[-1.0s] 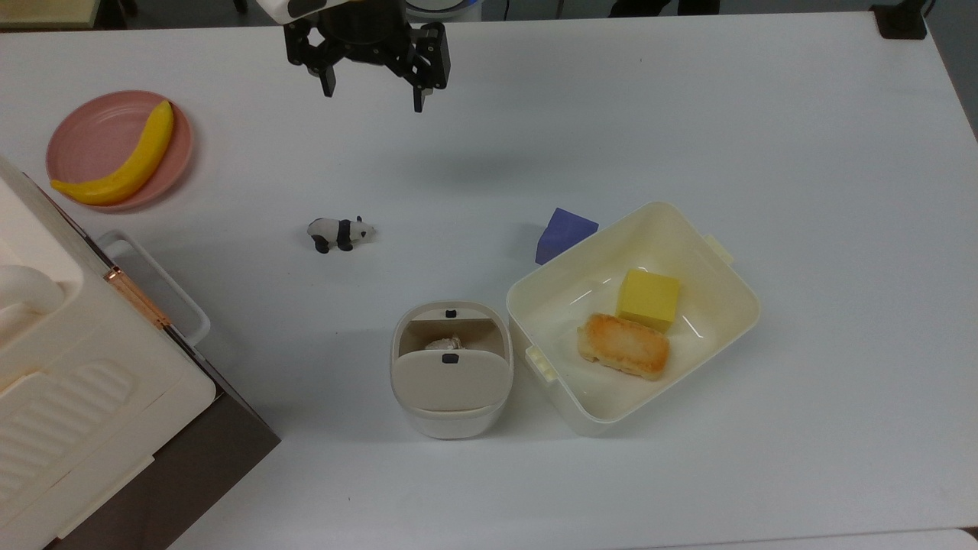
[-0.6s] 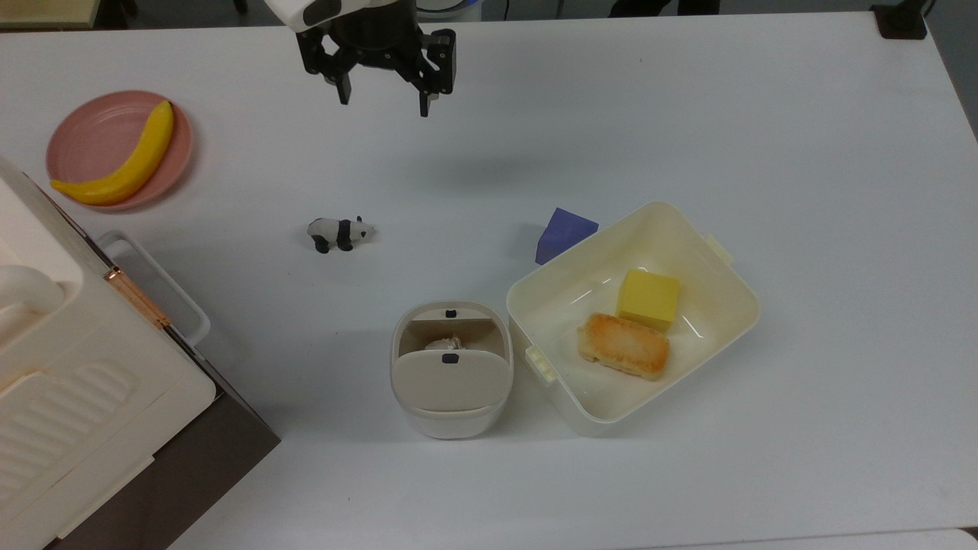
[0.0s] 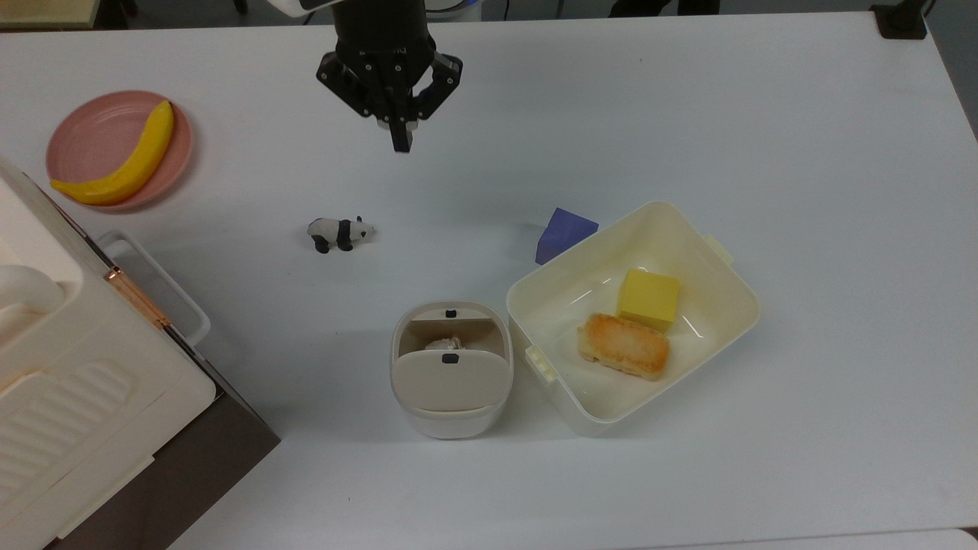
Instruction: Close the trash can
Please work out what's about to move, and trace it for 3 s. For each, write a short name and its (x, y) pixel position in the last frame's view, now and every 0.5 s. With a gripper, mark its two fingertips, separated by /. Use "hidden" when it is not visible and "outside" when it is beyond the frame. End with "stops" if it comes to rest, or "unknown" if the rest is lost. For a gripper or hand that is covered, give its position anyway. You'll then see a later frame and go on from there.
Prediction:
white trash can lid: (451, 380) (451, 380) (451, 379) (451, 367) (451, 355) stops
gripper: (403, 146)/(404, 146) (394, 257)/(395, 257) (449, 381)/(450, 381) (440, 377)/(441, 377) (468, 320)/(469, 320) (479, 319)/(480, 319) (418, 176)/(452, 174)

